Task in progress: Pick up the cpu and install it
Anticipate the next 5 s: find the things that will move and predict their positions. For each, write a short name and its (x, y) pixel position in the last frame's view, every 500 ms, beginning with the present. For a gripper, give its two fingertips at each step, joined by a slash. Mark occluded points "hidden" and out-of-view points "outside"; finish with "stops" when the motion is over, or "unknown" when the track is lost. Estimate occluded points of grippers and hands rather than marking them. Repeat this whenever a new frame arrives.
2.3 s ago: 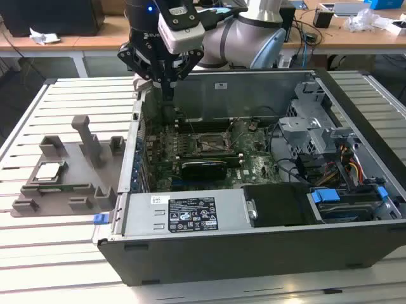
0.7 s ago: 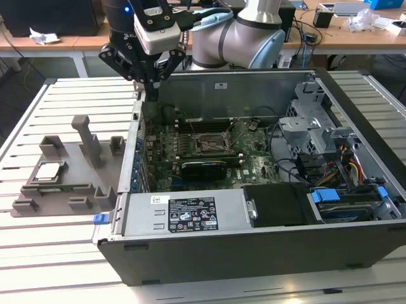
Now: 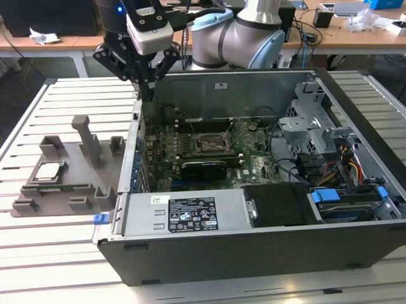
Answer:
gripper: (148, 104)/(148, 104) (145, 105)/(145, 105) (141, 105)/(141, 105) (137, 105)/(136, 105) (134, 105)/(134, 105) (130, 105)/(130, 105) (121, 106)/(121, 106) (115, 106)/(115, 106) (107, 105)/(107, 105) (93, 105)/(93, 105) (82, 105)/(82, 105)

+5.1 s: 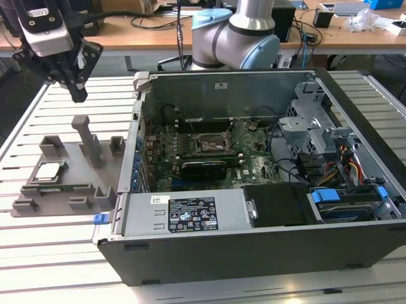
gripper: (80, 105)/(79, 105) (67, 106)/(66, 106) (57, 107)/(57, 107) (49, 107)/(48, 107) (41, 108)/(41, 108) (35, 108)/(34, 108) (26, 108)/(25, 108) (18, 109)/(18, 109) (9, 109)/(8, 109) (1, 110)/(1, 110) outside

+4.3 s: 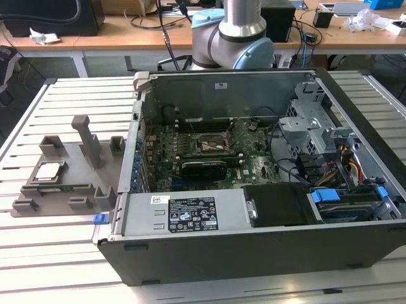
gripper: (4, 110)/(3, 110) outside outside outside outside outside outside (5, 111)/outside (6, 111)/outside (7, 114)/outside (9, 116)/outside

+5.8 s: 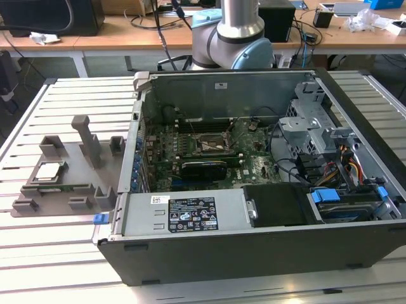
gripper: (10, 118)/outside (11, 120)/outside (12, 121)/outside (13, 122)/outside (14, 124)/outside (15, 125)/outside (16, 127)/outside (18, 129)/outside (19, 131)/outside (20, 132)/outside (21, 134)/outside

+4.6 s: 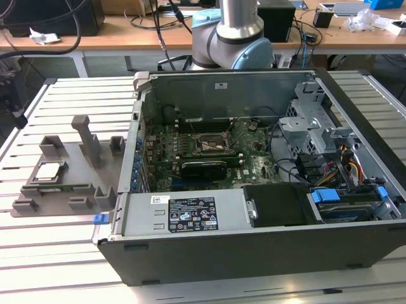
gripper: (20, 132)/outside (21, 134)/outside (22, 135)/outside (22, 136)/outside (23, 137)/outside (25, 139)/outside (27, 143)/outside (28, 145)/(1, 146) (30, 147)/(3, 149) (31, 148)/(4, 150) (32, 150)/(5, 151)

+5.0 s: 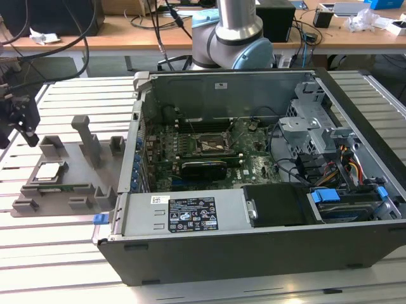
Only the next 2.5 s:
gripper: (32, 150)/(5, 151) (33, 152)/(6, 153) (34, 153)/(7, 155) (35, 155)/(9, 157) (36, 156)/(10, 158) (38, 158)/(12, 160)

